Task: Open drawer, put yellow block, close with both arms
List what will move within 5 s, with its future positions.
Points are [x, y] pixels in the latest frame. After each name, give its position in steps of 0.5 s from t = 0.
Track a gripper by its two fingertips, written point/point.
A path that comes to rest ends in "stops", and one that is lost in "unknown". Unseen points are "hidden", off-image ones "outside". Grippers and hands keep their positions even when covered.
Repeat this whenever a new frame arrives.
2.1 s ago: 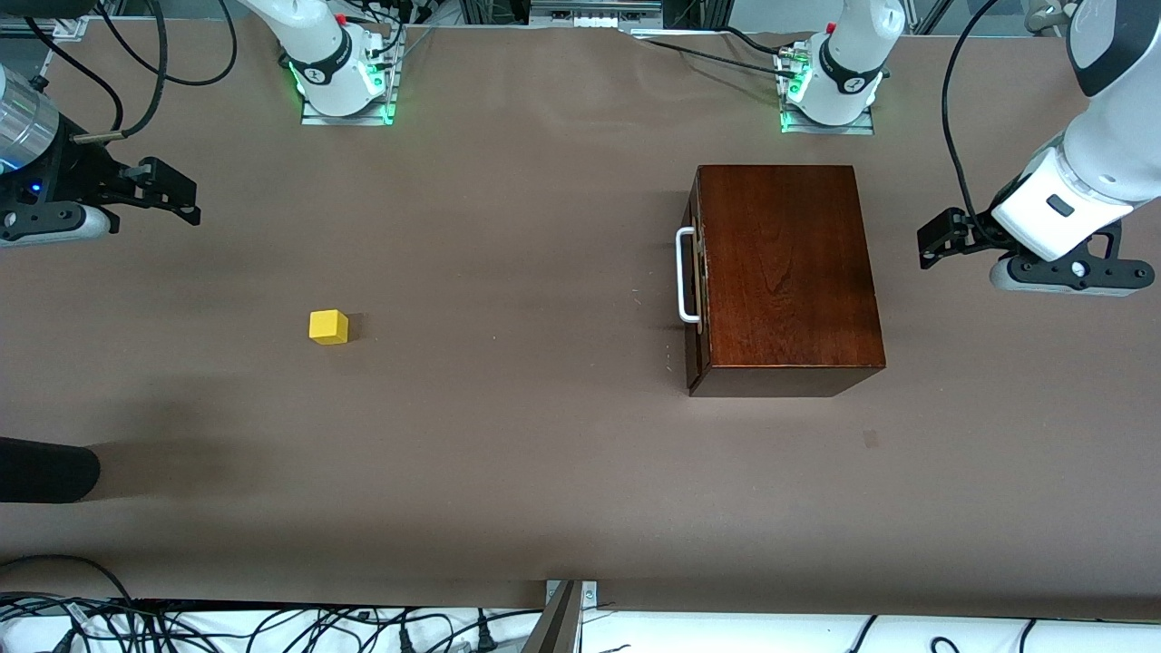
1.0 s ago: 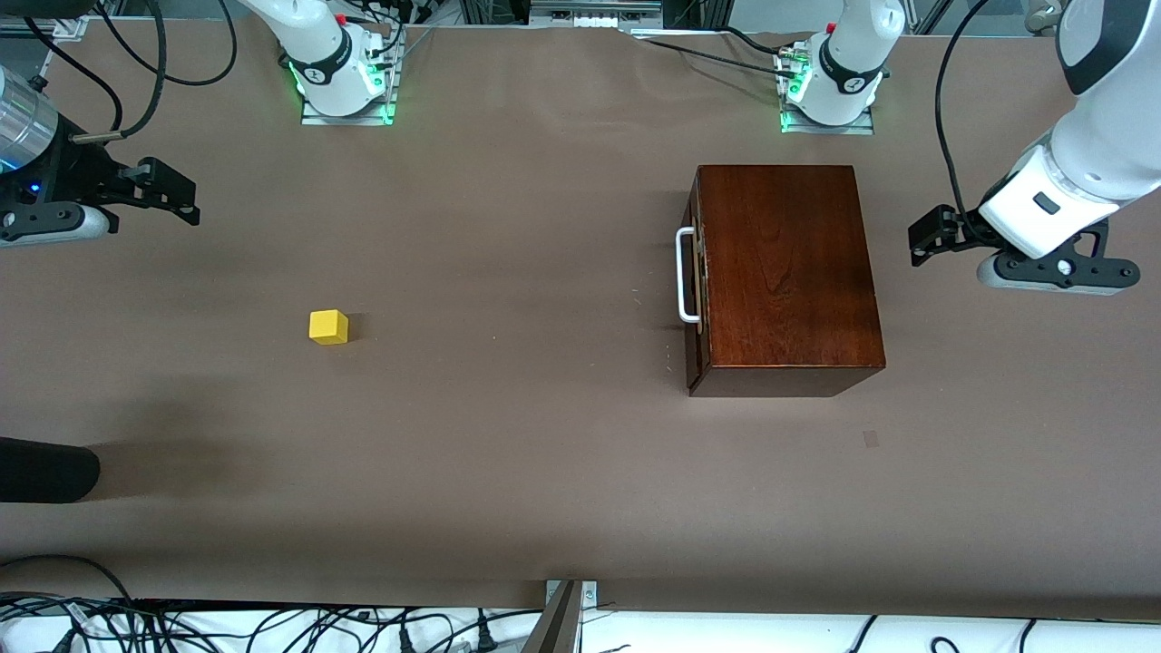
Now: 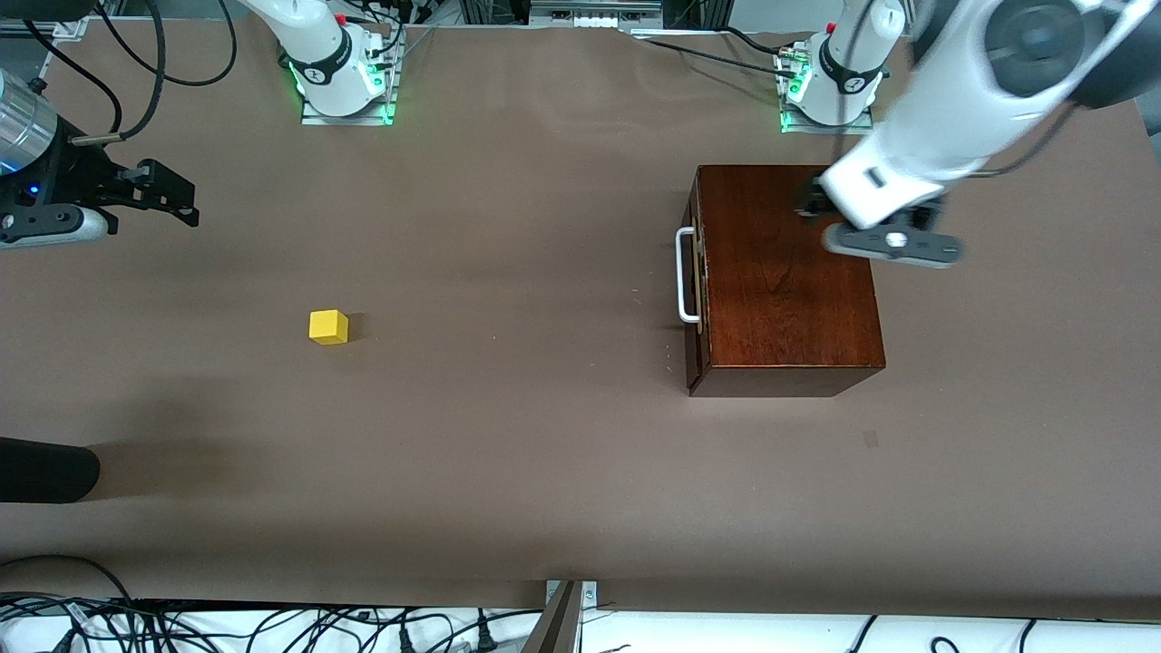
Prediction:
wooden drawer with white handle: [769, 276] [769, 276] [769, 276] [769, 276] [769, 276] [768, 276] [761, 276] [749, 276] [733, 276] [724, 276] [722, 276]
robot's left gripper: [813, 217]/[882, 228] [677, 235]/[738, 241] [638, 252]/[692, 258] [640, 262]/[692, 267] [641, 266]/[692, 270] [635, 268]/[684, 270] [620, 272]/[669, 271] [608, 272]/[657, 271] [593, 272]/[642, 271] [582, 271]/[631, 270] [581, 271]/[631, 270]
robot's right gripper: [119, 227]/[193, 221] [116, 231]/[190, 224] [107, 245]/[182, 239] [100, 255]/[175, 251] [118, 248]/[190, 243] [186, 278]/[251, 270] [229, 307]/[288, 299] [271, 326]/[323, 320] [296, 323]/[344, 317] [306, 323]/[351, 317] [318, 324]/[345, 321]

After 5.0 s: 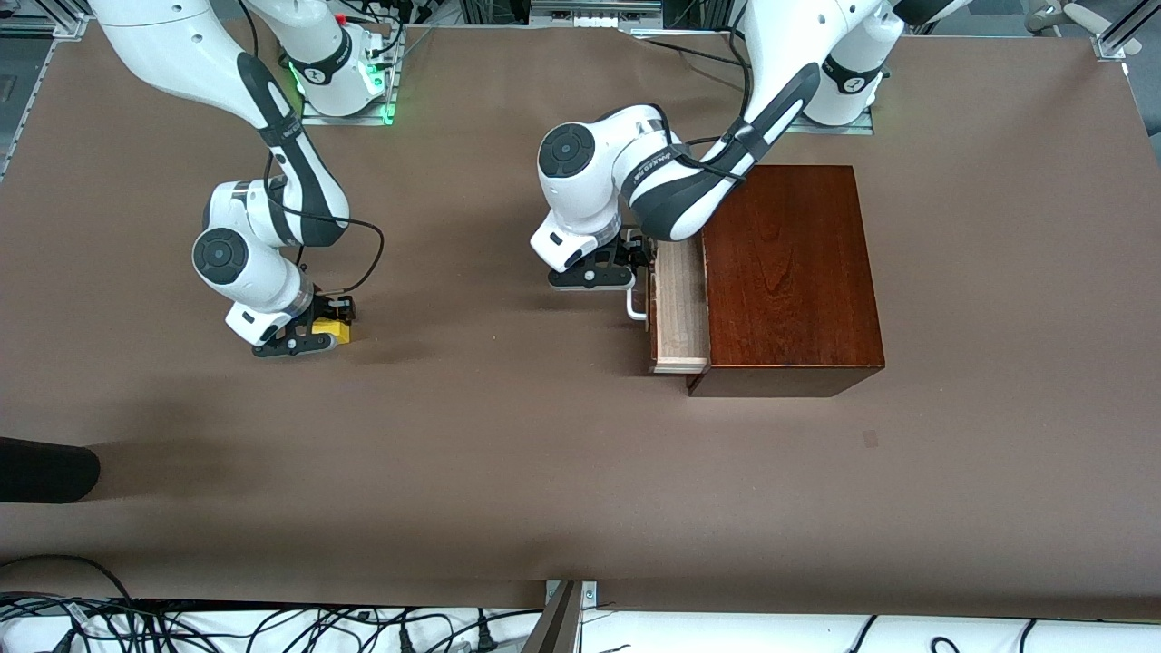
yellow block: [330, 330] [326, 334] [298, 337] [267, 324] [296, 315] [331, 307] [365, 299] [492, 269] [601, 244] [631, 239] [661, 235]
robot's left gripper: [581, 271]/[631, 270] [581, 272]/[629, 271] [573, 270]/[622, 269] [575, 263]/[623, 263] [596, 243]/[653, 243] [716, 250]/[784, 257] [863, 280]/[935, 288] [957, 253]/[1031, 258] [977, 246]/[1050, 249] stops
robot's right gripper: [318, 324]/[345, 321] [315, 328]/[343, 325] [286, 330]/[317, 326] [254, 317]/[289, 312] [236, 309]/[272, 302] [257, 307]/[292, 298] [329, 297]/[361, 280] [478, 281]/[502, 256] [608, 245]/[621, 217] [658, 241]/[663, 214] [655, 247]/[657, 221]

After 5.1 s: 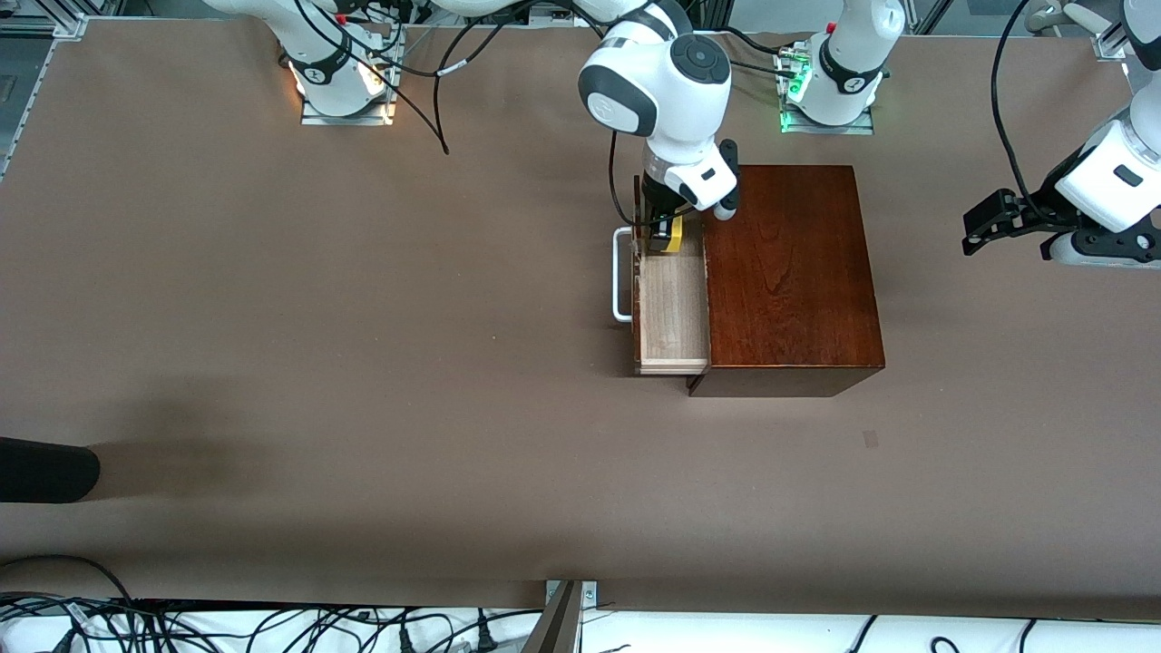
wooden drawer with white handle: [708, 276] [708, 276] [708, 276] [708, 276] [708, 276] [708, 276] [708, 276] [708, 276] [709, 276] [734, 276] [766, 276]
robot's left gripper: [968, 246]/[1041, 251] [964, 243]/[1037, 248] [964, 242]/[1037, 247] [963, 241]/[1036, 246] [879, 214]/[947, 230] [719, 185]/[774, 221] [619, 188]/[643, 241] [596, 234]/[599, 285] [603, 258]/[599, 305] [623, 254]/[615, 301] [672, 269]/[665, 318]
robot's right gripper: [654, 249]/[656, 223] [653, 257]/[654, 232] [657, 266]/[659, 223] [605, 288]/[623, 238] [435, 330]/[485, 276] [259, 331]/[330, 287] [181, 275]/[251, 248] [141, 272]/[213, 250] [134, 268]/[208, 249] [124, 267]/[198, 249] [132, 259]/[206, 243]

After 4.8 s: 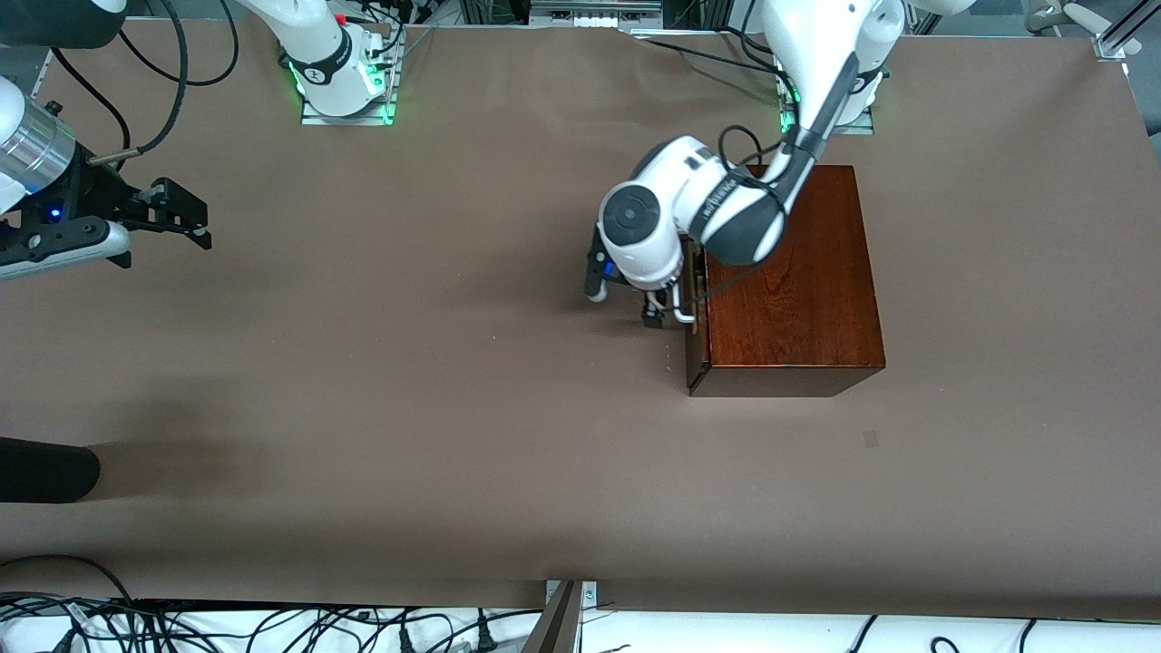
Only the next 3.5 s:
robot's left gripper: [665, 265]/[657, 314] [671, 268]/[664, 317] [639, 236]/[653, 288] [730, 225]/[774, 271] [872, 253]/[937, 289] [971, 267]/[1051, 269] [966, 274]/[1040, 269] [957, 269]/[1029, 265]

